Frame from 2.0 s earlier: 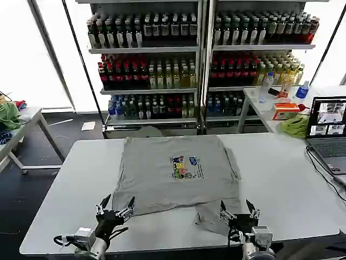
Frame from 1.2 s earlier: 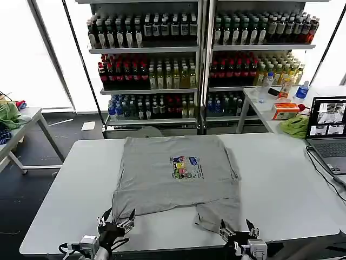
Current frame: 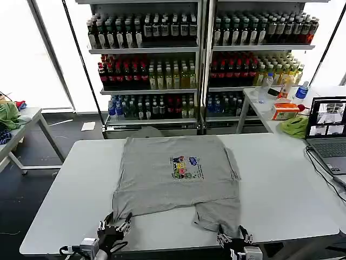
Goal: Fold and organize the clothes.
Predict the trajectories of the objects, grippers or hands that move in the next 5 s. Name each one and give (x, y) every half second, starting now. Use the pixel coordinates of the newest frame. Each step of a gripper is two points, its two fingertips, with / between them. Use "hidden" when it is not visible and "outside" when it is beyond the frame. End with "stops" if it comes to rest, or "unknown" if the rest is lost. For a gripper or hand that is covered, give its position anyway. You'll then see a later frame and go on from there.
gray printed T-shirt: (180, 177) (180, 176) (180, 175) (179, 171) (178, 166) (177, 162) stops
robot's left gripper: (122, 213)/(123, 213) (124, 213)/(125, 213) (123, 206)/(123, 206) (123, 191)/(123, 191) (126, 175)/(126, 175) (131, 165)/(131, 165) (123, 163)/(139, 162) (120, 163)/(137, 162) (118, 166)/(134, 166) (112, 173)/(129, 172) (111, 176)/(128, 176)
robot's right gripper: (229, 228)/(229, 228) (230, 227)/(230, 227) (231, 210)/(231, 210) (230, 181)/(230, 181) (223, 161)/(223, 161) (219, 149)/(219, 149) (206, 146)/(223, 146) (210, 144)/(226, 146) (220, 159)/(238, 160) (227, 169)/(245, 170) (230, 174)/(248, 175)

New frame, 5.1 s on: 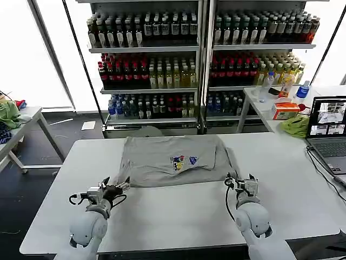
gray printed T-shirt: (177, 161) (177, 161) (178, 161) (179, 162) (179, 165) (179, 173) (180, 188) (182, 194) stops
robot's left gripper: (112, 176)/(129, 176) (117, 179)/(125, 179) (122, 181)/(122, 181) (123, 183)/(123, 183) (118, 183)/(119, 183) (115, 192)/(115, 192) (113, 209)/(113, 209) (105, 221)/(126, 222) (103, 219)/(124, 219) (94, 193)/(116, 194) (103, 169)/(123, 172)
robot's right gripper: (230, 174)/(247, 175) (228, 178)/(245, 179) (235, 181)/(235, 181) (235, 181)/(235, 181) (238, 178)/(238, 178) (241, 197)/(241, 197) (248, 213)/(248, 213) (242, 220)/(265, 223) (250, 213)/(273, 217) (257, 181)/(279, 185) (240, 143)/(259, 145)

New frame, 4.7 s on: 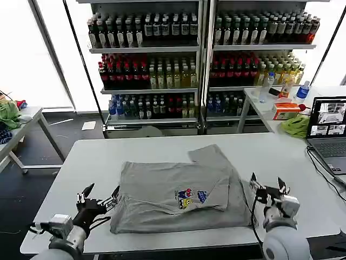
robot's left gripper: (96, 183)/(118, 185) (110, 160)/(128, 164) (122, 147)/(137, 150) (123, 153)/(138, 156) (123, 158)/(138, 160) (123, 161)/(137, 163) (131, 165)/(131, 165) (134, 166)/(134, 166) (134, 163)/(134, 163) (133, 159)/(133, 159) (128, 160)/(128, 160)
robot's right gripper: (251, 165)/(272, 168) (231, 133)/(249, 134) (215, 129)/(231, 129) (212, 141)/(227, 140) (211, 146)/(225, 145) (208, 148)/(222, 147) (214, 151)/(214, 151) (215, 154)/(215, 154) (215, 151)/(215, 151) (215, 144)/(215, 144) (217, 142)/(217, 142)

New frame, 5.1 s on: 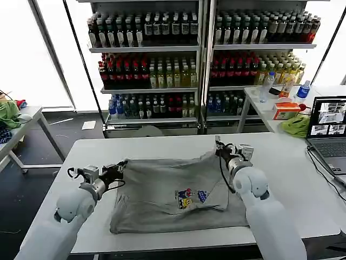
gray printed T-shirt: (182, 194) (181, 200) (181, 205) (182, 208) (182, 209) (182, 209) (182, 209) (182, 209) (178, 208) (157, 205) (136, 203)
robot's left gripper: (127, 160)/(127, 160) (125, 173)/(125, 173) (124, 189)/(124, 189) (113, 190)/(130, 195) (113, 189)/(130, 195) (110, 184)/(128, 189) (110, 191)/(128, 194) (115, 199)/(132, 201) (126, 202)/(126, 202) (123, 201)/(124, 201) (97, 190)/(97, 190)
robot's right gripper: (217, 144)/(217, 144) (224, 161)/(224, 161) (235, 186)/(235, 186) (238, 199)/(238, 199) (232, 200)/(251, 202) (238, 183)/(258, 185) (239, 177)/(260, 179) (236, 177)/(257, 179) (237, 175)/(258, 177) (239, 172)/(260, 174) (239, 169)/(260, 172)

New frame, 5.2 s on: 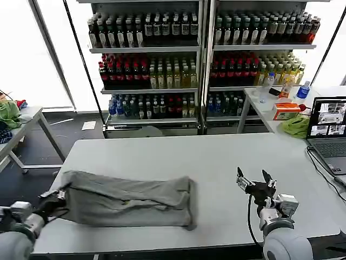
gray printed T-shirt: (128, 201) (94, 196) (99, 197) (109, 199) (114, 199) (115, 199) stops
robot's left gripper: (72, 183)/(72, 183) (26, 165)/(26, 165) (74, 178)/(74, 178) (113, 186)/(113, 186) (131, 185)/(131, 185) (134, 183)/(151, 187) (139, 183)/(155, 187) (107, 174)/(125, 176) (89, 179)/(107, 180) (87, 186)/(104, 187) (86, 190)/(103, 191)
robot's right gripper: (239, 168)/(260, 170) (240, 169)/(261, 172) (241, 173)/(262, 176) (246, 177)/(267, 181) (245, 181)/(266, 185) (243, 182)/(264, 186) (239, 181)/(260, 184) (234, 179)/(254, 181) stops

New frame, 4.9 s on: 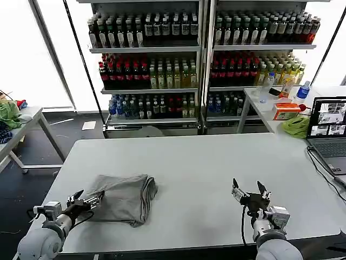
gray printed T-shirt: (117, 199) (117, 199) (117, 199) (97, 192) (58, 179) (75, 178) (115, 181) (155, 183) (159, 186) (163, 188) (165, 190)
robot's left gripper: (85, 189)/(103, 190) (97, 193)/(97, 193) (97, 193)/(97, 193) (78, 181)/(78, 181) (35, 161)/(35, 161) (80, 162)/(80, 162) (141, 172)/(141, 172) (169, 171)/(185, 177) (177, 167)/(194, 172) (148, 162)/(165, 166) (134, 165)/(151, 168)
robot's right gripper: (235, 179)/(255, 182) (235, 179)/(256, 181) (236, 178)/(257, 181) (234, 177)/(255, 179) (234, 177)/(254, 179) (240, 180)/(260, 183) (245, 184)/(265, 188) (242, 185)/(262, 188) (235, 185)/(254, 189) (211, 178)/(227, 183) (193, 176)/(208, 181)

